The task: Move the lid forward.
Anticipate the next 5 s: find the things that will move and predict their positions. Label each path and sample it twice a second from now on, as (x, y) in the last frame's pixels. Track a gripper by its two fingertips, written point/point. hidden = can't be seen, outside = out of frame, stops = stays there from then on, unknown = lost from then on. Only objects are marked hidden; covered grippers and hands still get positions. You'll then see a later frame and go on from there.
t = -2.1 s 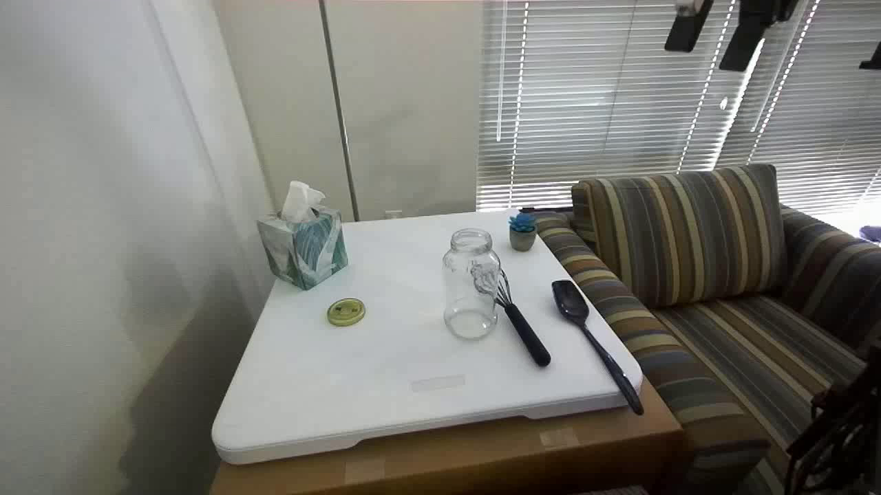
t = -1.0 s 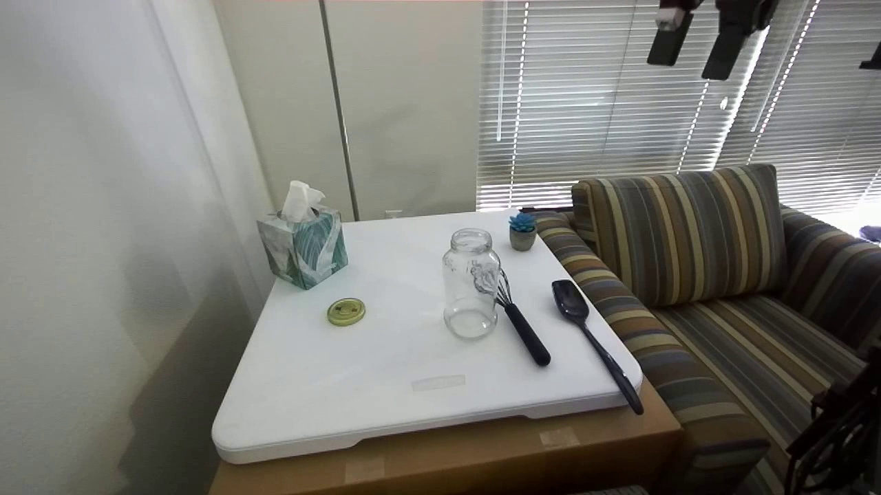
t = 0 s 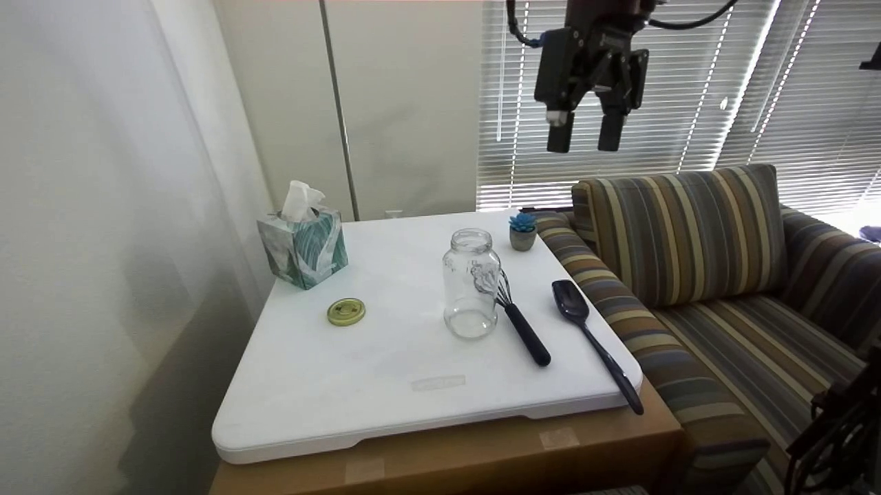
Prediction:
gripper: (604, 148)/(560, 150) (564, 146)/(525, 153) (479, 147)/(440, 153) (434, 183)/(399, 192) (426, 180)/(406, 201) (396, 174)/(396, 203) (366, 187)/(367, 212) (356, 201)/(357, 227) (355, 256)/(358, 291) (368, 282)/(364, 321) (391, 318)/(385, 359)

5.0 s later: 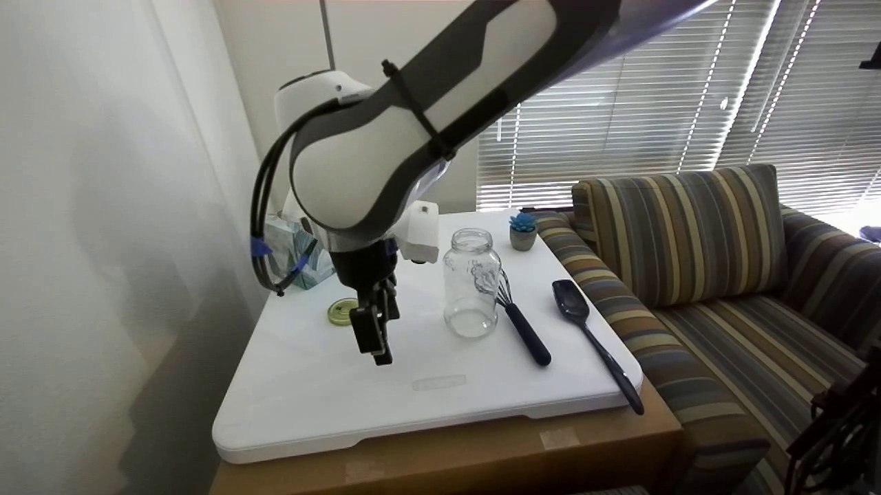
gripper: (391, 318)/(385, 359) (387, 319)/(380, 360) (377, 316)/(361, 357) (375, 326)/(354, 367) (375, 305)/(355, 345) (373, 301)/(353, 340) (367, 285)/(346, 322) (362, 278)/(339, 314) (362, 286)/(340, 322) (359, 288)/(335, 324) (355, 291)/(329, 326)

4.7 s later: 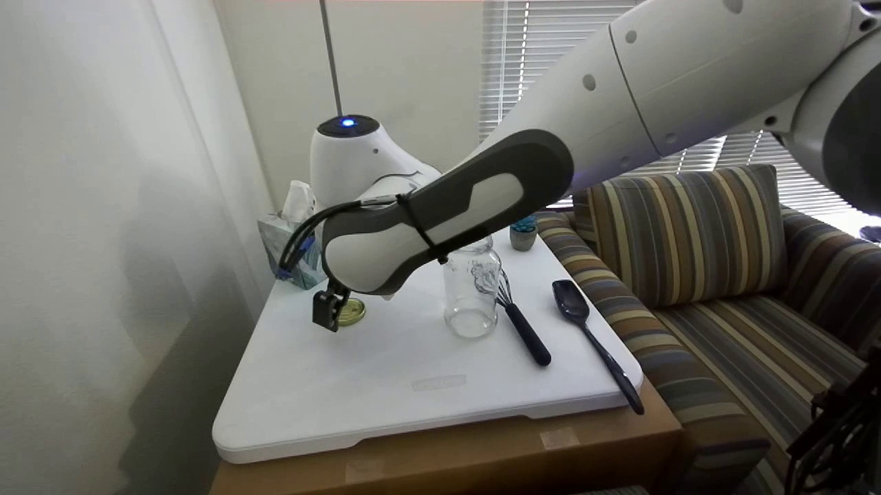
gripper: (358, 292)/(333, 327) (353, 290)/(326, 324) (353, 288)/(321, 319) (353, 291)/(316, 320) (355, 292)/(316, 320) (351, 292)/(312, 321) (350, 290)/(314, 320) (368, 279)/(337, 306) (369, 288)/(339, 313) (369, 295)/(337, 322) (375, 305)/(341, 333)

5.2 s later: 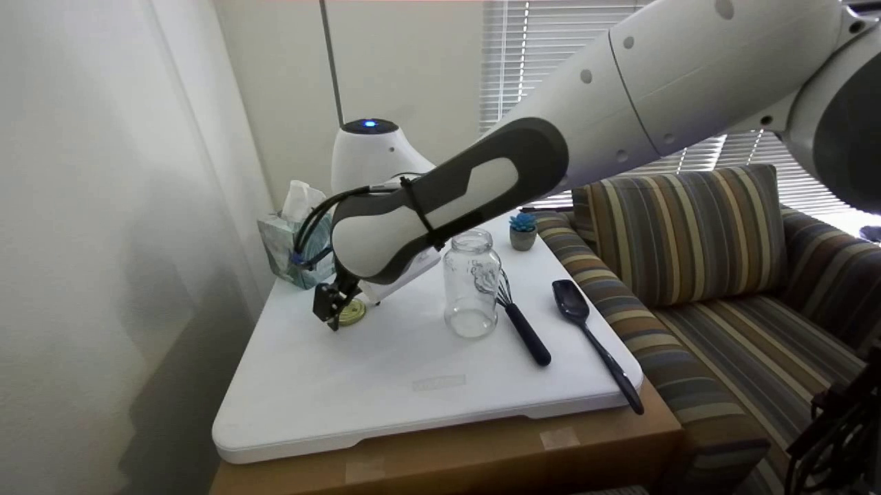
gold jar lid: (346, 312) (346, 312) (343, 315) (341, 317) (338, 322) (335, 333) (332, 344) (337, 355) (369, 358) (408, 349) (404, 355)
gripper: (373, 302)/(336, 327) (371, 301)/(330, 321) (365, 301)/(334, 316) (361, 303)/(330, 319) (353, 310)/(323, 329) (348, 319)/(320, 341) (344, 329)/(322, 356) (339, 339)/(328, 369) (367, 345)/(371, 373) (404, 333)/(420, 357) (398, 338)/(409, 366)

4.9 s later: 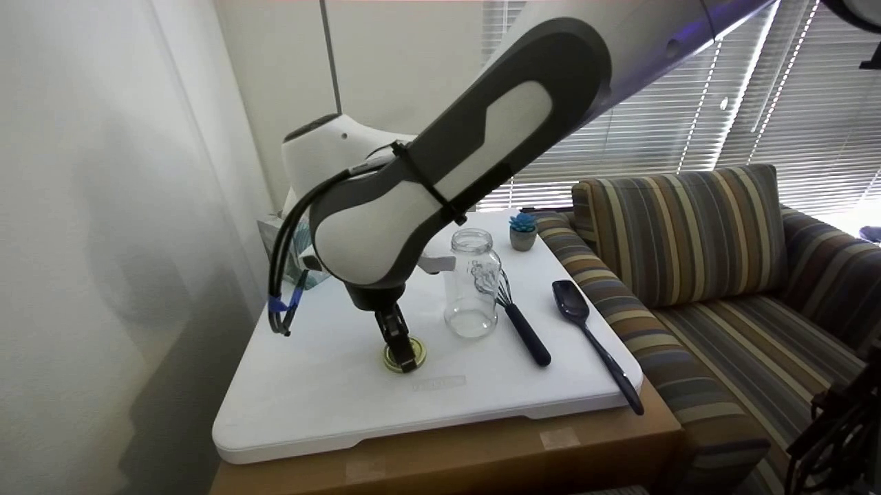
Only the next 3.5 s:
gold jar lid: (403, 355) (411, 356) (418, 358) (425, 359) stops
gripper: (398, 338)/(409, 366) (407, 338)/(414, 369) (422, 339)/(430, 372) (424, 340)/(434, 376) (419, 330)/(429, 374) (410, 312)/(420, 356) (392, 266)/(394, 310) (389, 215)/(375, 251)

